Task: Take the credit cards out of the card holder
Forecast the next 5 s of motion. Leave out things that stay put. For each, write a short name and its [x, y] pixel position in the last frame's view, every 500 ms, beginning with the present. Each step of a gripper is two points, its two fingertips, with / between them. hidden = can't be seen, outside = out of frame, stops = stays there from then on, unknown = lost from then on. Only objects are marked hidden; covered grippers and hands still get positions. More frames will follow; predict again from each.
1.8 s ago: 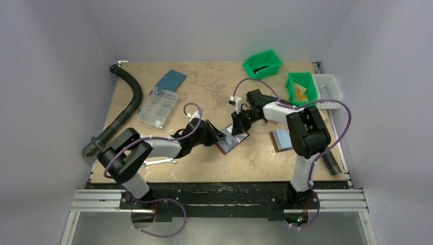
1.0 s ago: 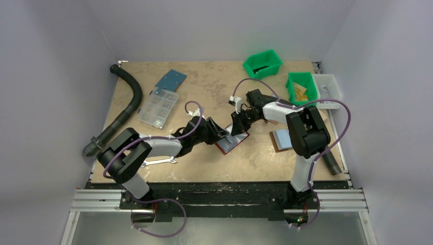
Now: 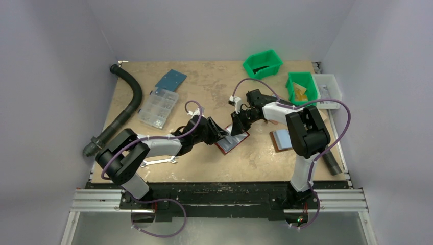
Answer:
robot's left gripper: [223, 137]/[227, 134] [225, 135]/[229, 132] [225, 136]/[228, 132] [225, 138]/[228, 135] [226, 137]/[226, 136] [225, 138]/[225, 137] [222, 140]/[223, 140] [220, 140]/[220, 140] [224, 141]/[224, 142] [226, 143]/[226, 143] [226, 145]/[227, 145]
robot's right gripper: [231, 135]/[232, 134] [231, 135]/[232, 134] [231, 135]/[232, 134] [231, 135]/[232, 134] [230, 136]/[232, 134] [229, 137]/[231, 134] [229, 138]/[231, 135] [229, 140]/[230, 137] [230, 141]/[229, 136] [231, 143]/[229, 136] [233, 145]/[230, 138]

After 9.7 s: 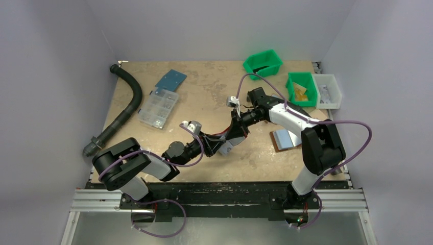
robot's left gripper: [222, 137]/[225, 140] [221, 141]/[224, 142] [222, 143]/[223, 143] [223, 144]/[223, 145] [223, 144]/[223, 144] [222, 144]/[223, 144] [222, 144]/[223, 144] [220, 143]/[221, 144] [219, 146]/[220, 147] [219, 149]/[219, 149] [218, 151]/[219, 152]

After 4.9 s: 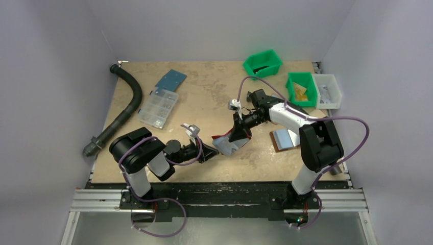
grey credit card: [239, 141] [239, 141] [240, 141] [240, 141] [241, 141] [241, 140] [241, 140] [242, 138] [242, 137] [242, 134] [248, 128]
robot's left gripper: [218, 150]/[219, 151] [210, 152]/[213, 156] [208, 136]/[216, 145] [212, 140]/[219, 150] [220, 147]/[222, 152] stops
robot's right gripper: [229, 140]/[229, 140] [230, 140]/[230, 140] [231, 141]/[230, 141] [231, 142]/[231, 141] [231, 142]/[231, 142] [232, 140]/[231, 140] [232, 139]/[232, 139] [236, 137]/[236, 136] [239, 133]/[238, 133] [242, 129]/[242, 129] [251, 123]/[251, 123]

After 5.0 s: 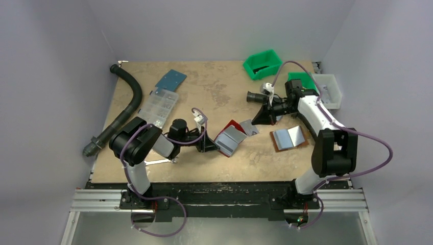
red card holder: [231, 138] [230, 138] [230, 139] [230, 139] [230, 139] [230, 139] [229, 140] [228, 141] [227, 142] [225, 144] [223, 145]
grey credit card: [249, 128] [276, 114] [302, 99] [329, 85] [329, 84] [326, 90] [325, 95] [325, 96] [309, 96] [288, 97] [266, 97]
green bin with gold cards: [302, 89] [302, 89] [302, 89] [302, 89] [302, 89] [302, 89] [302, 89] [302, 89] [285, 92] [262, 95] [239, 98]
white bin: [327, 91] [327, 91] [327, 91] [327, 91] [327, 91] [327, 91] [327, 91] [327, 91] [309, 91] [285, 91] [261, 90]
black corrugated hose: [302, 123] [302, 123] [302, 123] [302, 123] [302, 123] [302, 123] [302, 123] [302, 123] [299, 125] [294, 127] [289, 130]
pink card holder with blue sleeves: [273, 111] [273, 111] [273, 111] [273, 111] [273, 111] [273, 111] [273, 111] [273, 111] [266, 115] [258, 121] [249, 127]
robot's right gripper: [252, 122]/[252, 122] [280, 108]/[280, 108] [308, 89]/[308, 88] [330, 75]/[331, 75] [335, 76]/[335, 76] [326, 82]/[328, 81] [326, 85]/[337, 83] [313, 83]/[326, 81] [307, 91]/[314, 90] [279, 91]/[283, 90] [248, 95]/[252, 93]

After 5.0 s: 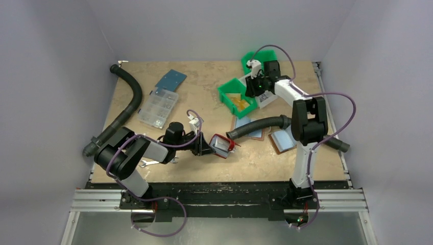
grey credit card: [264, 97] [249, 101] stops
green bin with black cards: [260, 63] [260, 63] [260, 63] [260, 63] [261, 64] [262, 66] [268, 77] [278, 95] [286, 95] stops
green bin with gold cards: [237, 98] [223, 105] [223, 105] [223, 105] [223, 105] [223, 105] [222, 105] stops
white bin: [259, 90] [244, 95] [244, 94] [244, 94] [244, 94] [244, 94] [244, 94] [245, 97] stops
robot's right gripper: [245, 95]/[249, 93] [230, 96]/[237, 91] [251, 64]/[261, 53] [255, 80]/[260, 65] [257, 76]/[261, 60] [262, 78]/[264, 72] [265, 83]/[266, 80] [275, 102]/[276, 100] [296, 101]/[297, 99] [289, 103]/[287, 93] [280, 101]/[282, 85]

